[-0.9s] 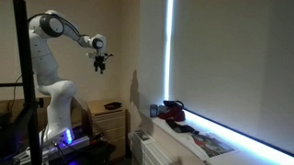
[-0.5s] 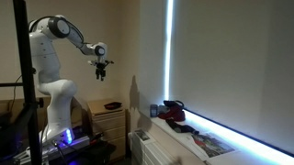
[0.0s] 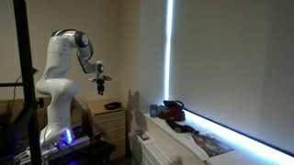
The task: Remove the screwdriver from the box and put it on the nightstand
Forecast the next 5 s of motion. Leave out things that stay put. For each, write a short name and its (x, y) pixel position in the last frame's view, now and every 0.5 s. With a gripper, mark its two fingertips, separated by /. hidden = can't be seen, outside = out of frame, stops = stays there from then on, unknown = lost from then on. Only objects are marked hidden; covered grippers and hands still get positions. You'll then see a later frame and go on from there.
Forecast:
gripper: (102, 95)/(100, 94) (103, 98)/(101, 97) (106, 99)/(105, 97) (106, 100)/(105, 97) (105, 102)/(105, 99) (107, 103)/(108, 100) (108, 105)/(109, 101) (111, 106)/(112, 102) (110, 107)/(111, 103) (110, 108)/(110, 104) (110, 109)/(110, 106)

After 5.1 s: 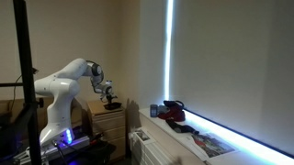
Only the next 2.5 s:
red-handled screwdriver: (110, 106) (110, 106) (108, 102) (103, 98) (96, 102) (95, 106)
gripper: (110, 108)/(110, 106) (111, 107)/(111, 106) (109, 103)/(109, 101) (104, 99)/(104, 97) (97, 103)/(97, 102) (96, 107)/(95, 106)

